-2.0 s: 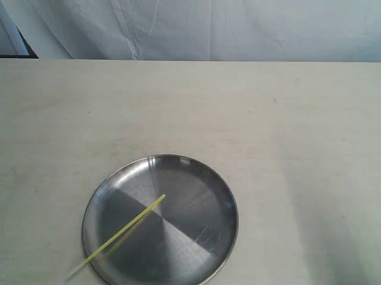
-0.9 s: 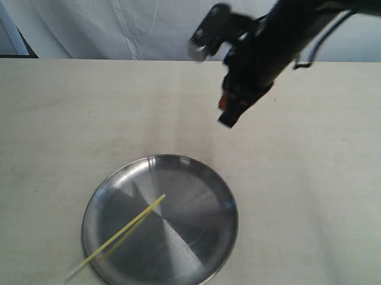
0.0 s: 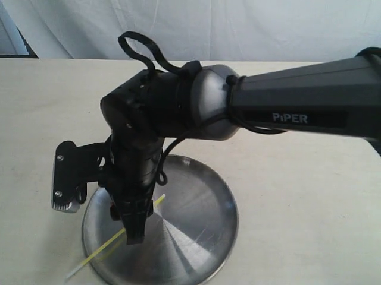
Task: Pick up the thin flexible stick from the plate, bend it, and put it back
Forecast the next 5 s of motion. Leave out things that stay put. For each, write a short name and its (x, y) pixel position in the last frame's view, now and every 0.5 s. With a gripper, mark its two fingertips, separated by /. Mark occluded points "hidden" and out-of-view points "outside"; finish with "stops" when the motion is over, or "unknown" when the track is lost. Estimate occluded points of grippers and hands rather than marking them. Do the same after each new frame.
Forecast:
thin yellow flexible stick: (115, 237) (119, 222) (123, 206) (127, 191) (152, 181) (196, 162) (228, 139) (222, 138) (202, 144) (196, 139) (194, 133)
robot's left gripper: outside outside outside outside outside outside (87, 68)/(87, 68) (167, 110)/(167, 110) (166, 113)/(170, 104) (199, 102)/(218, 93) (212, 94)/(213, 94)
robot's right gripper: (127, 219)/(125, 187) (138, 234)/(133, 203) (140, 222)/(140, 219) (146, 196)/(146, 193) (173, 203)/(174, 199) (220, 204)/(223, 200) (222, 201)/(225, 199) (209, 179)/(212, 177) (199, 181)/(202, 179) (192, 179)/(195, 177) (192, 174)/(195, 172)

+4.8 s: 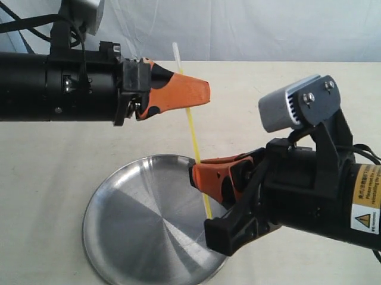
thin yellow flexible stick: (193, 135) (196, 129) (211, 128) (227, 127) (239, 127) (237, 135) (235, 142) (235, 139) (234, 133) (232, 138) (229, 137)
robot's left gripper: (207, 94)/(210, 94) (217, 86)/(218, 86) (230, 85)/(231, 85) (238, 98)/(240, 98) (253, 91)/(254, 91) (252, 109)/(253, 110) (245, 98)/(246, 99) (264, 97)/(265, 98) (246, 90)/(247, 91) (242, 85)/(244, 86) (245, 84)/(246, 85)
robot's right gripper: (191, 174)/(195, 172) (192, 171)/(195, 169) (176, 193)/(209, 172) (204, 176)/(206, 175) (203, 185)/(204, 184) (220, 169)/(222, 168) (167, 193)/(169, 192) (237, 165)/(239, 164) (187, 187)/(189, 186) (184, 211)/(214, 182) (210, 206)/(211, 205)

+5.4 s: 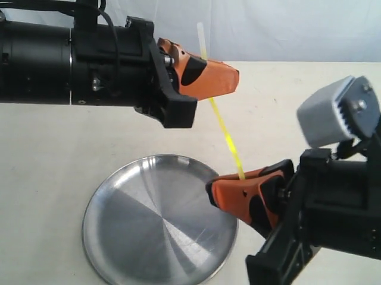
thin yellow flexible stick: (227, 134) (255, 110) (251, 109) (241, 105) (216, 111) (213, 112) (222, 106) (206, 113) (192, 121) (188, 126) (186, 127)
robot's left gripper: (238, 83)/(239, 84) (247, 98)/(248, 99) (265, 69)/(266, 70) (236, 105)/(237, 105) (251, 69)/(252, 70) (233, 79)/(234, 80) (219, 72)/(220, 73) (229, 83)/(230, 83) (215, 65)/(217, 66) (217, 87)/(218, 88) (220, 68)/(221, 69)
robot's right gripper: (210, 190)/(211, 189) (247, 145)/(248, 144) (222, 187)/(223, 186) (242, 109)/(243, 109) (152, 226)/(153, 225) (208, 127)/(209, 127) (171, 177)/(173, 176) (217, 120)/(218, 119) (159, 198)/(160, 197) (208, 131)/(209, 130) (174, 201)/(175, 200)

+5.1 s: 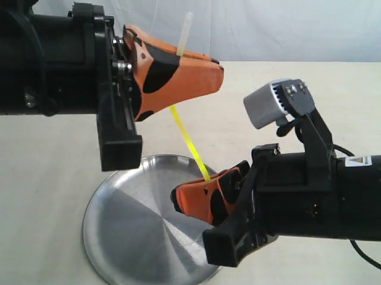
thin yellow flexible stick: (185, 128) (183, 133) (185, 181) (188, 204) stops
robot's left gripper: (218, 69)/(219, 71) (187, 33)/(218, 63) outside outside outside outside outside outside outside/(22, 64) outside outside/(18, 139)
robot's right gripper: (175, 201)/(176, 201) (184, 193)/(186, 192) (198, 233)/(199, 232) (172, 217)/(190, 207) (194, 131)/(194, 131) (209, 148)/(210, 147) (310, 101)/(311, 101) outside outside stops

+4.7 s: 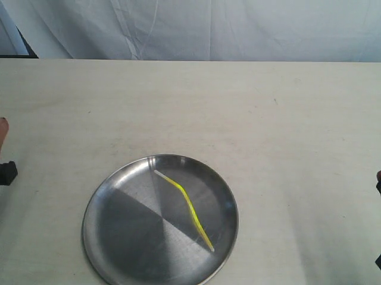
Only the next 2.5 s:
robot's left gripper: outside/(15, 123) outside/(5, 138) outside outside outside outside

